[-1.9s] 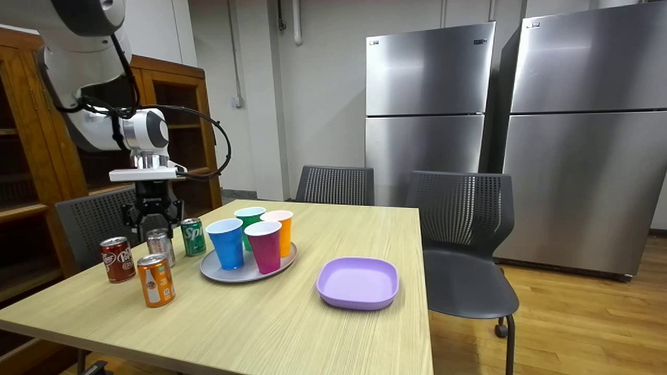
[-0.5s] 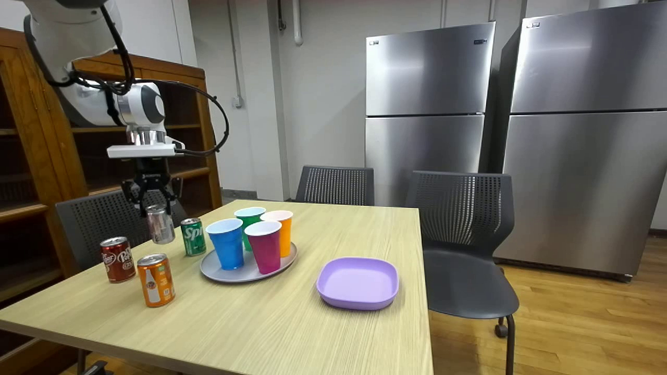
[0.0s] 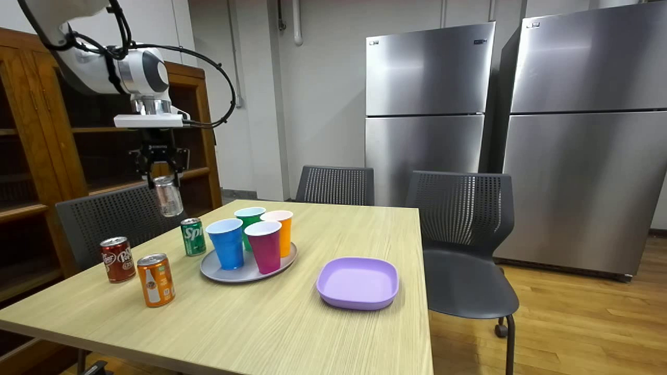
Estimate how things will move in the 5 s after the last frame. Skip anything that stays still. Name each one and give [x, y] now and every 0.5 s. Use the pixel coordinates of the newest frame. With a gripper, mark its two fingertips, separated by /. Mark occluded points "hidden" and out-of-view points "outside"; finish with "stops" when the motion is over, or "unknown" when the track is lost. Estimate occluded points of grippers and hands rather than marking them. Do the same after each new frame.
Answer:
silver soda can: [168, 196] [181, 181] [201, 175] [219, 174] [238, 174] [258, 185] [279, 196] [300, 206] [318, 218] [329, 227] [339, 237]
gripper: [178, 186]/[155, 188] [191, 172]/[168, 173] [210, 165]/[187, 166] [230, 160]/[207, 161] [248, 163]/[225, 164] [270, 170]/[247, 170] [290, 180]/[266, 180] [310, 197]/[286, 195] [329, 208]/[304, 206] [338, 221]/[314, 217] [350, 231]/[327, 227]

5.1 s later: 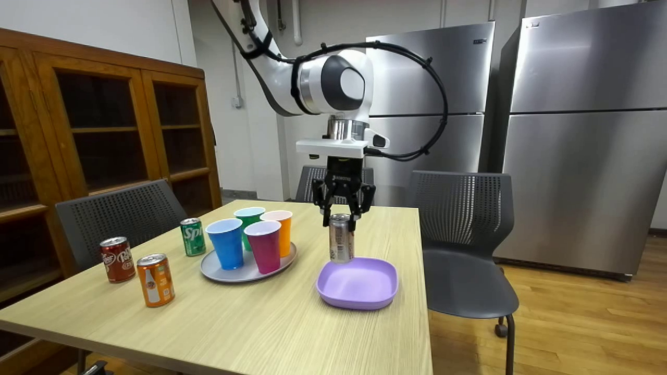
silver soda can: [341, 239] [355, 242] [366, 250] [372, 256] [374, 258] stops
gripper: [352, 232]/[328, 228] [365, 236]/[342, 232] [376, 244]/[353, 240] [383, 249]/[360, 244] [384, 251]/[361, 246] [392, 243]/[358, 236] [388, 209]/[354, 204] [368, 189]/[335, 186] [365, 189]/[333, 186] stops

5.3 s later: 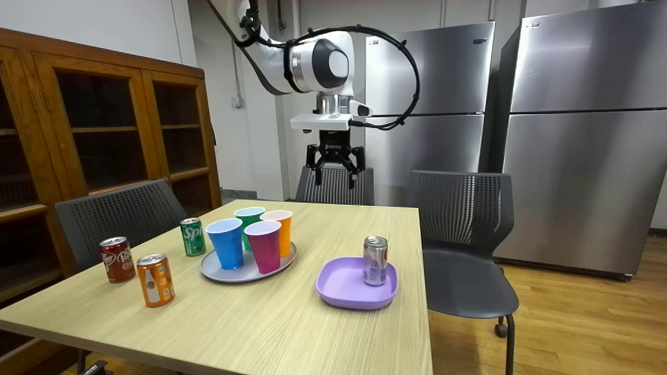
gripper: [352, 189]/[320, 186] [325, 180]/[294, 179] [290, 173]/[260, 173] [259, 168]/[228, 170] [228, 168]/[195, 171] [208, 180]/[175, 183] [206, 197]/[174, 200] [206, 210]/[174, 214] [206, 220]/[175, 223] [206, 225]/[174, 228] [202, 228]/[181, 231]

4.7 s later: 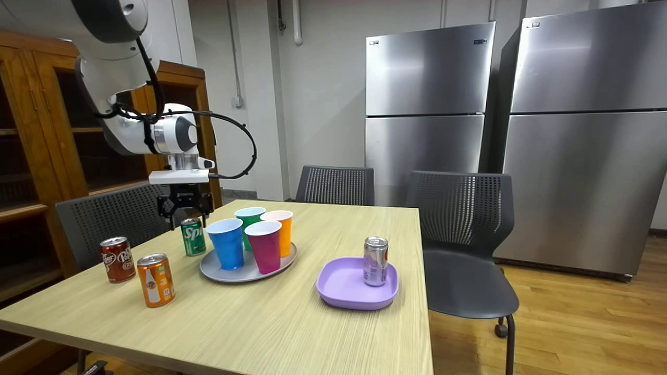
green Sprite can: [193, 236] [193, 237] [193, 231] [192, 218] [195, 201] [205, 187] [225, 175] [245, 170] [263, 171] [280, 180] [297, 195]
gripper: [205, 226]/[175, 229] [202, 228]/[181, 231] [203, 224]/[181, 226] [202, 210]/[181, 213] [203, 193]/[182, 195] [214, 177]/[192, 179] [233, 165]/[211, 168] [254, 160]/[233, 162] [272, 161]/[250, 163] [289, 168]/[267, 169] [306, 186]/[283, 186]

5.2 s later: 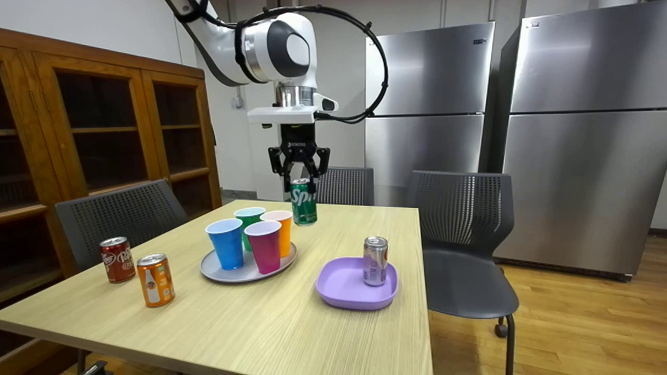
green Sprite can: [303, 202] [314, 219] [322, 235] [329, 249] [336, 250] [343, 250] [344, 253] stops
gripper: [313, 193]/[290, 192] [325, 211]/[302, 209] [330, 229]/[308, 225] [337, 244]/[316, 238] [346, 245]/[325, 239] [351, 245]/[331, 240] [353, 248]/[333, 242] [355, 249]/[333, 243] [360, 243]/[330, 235] [361, 217]/[331, 210] [344, 179]/[313, 178]

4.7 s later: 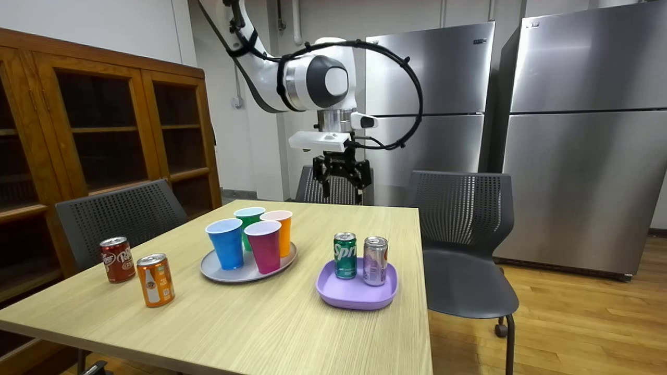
gripper: [359, 204]/[328, 199] [331, 169]/[301, 169] [285, 152]/[254, 154] [236, 149]/[203, 152] [198, 154]/[161, 158] [171, 166]/[133, 171] [153, 183]/[113, 188] [142, 203]/[102, 211] [138, 218]/[99, 229] [136, 232]/[96, 243] [136, 241]/[97, 253]

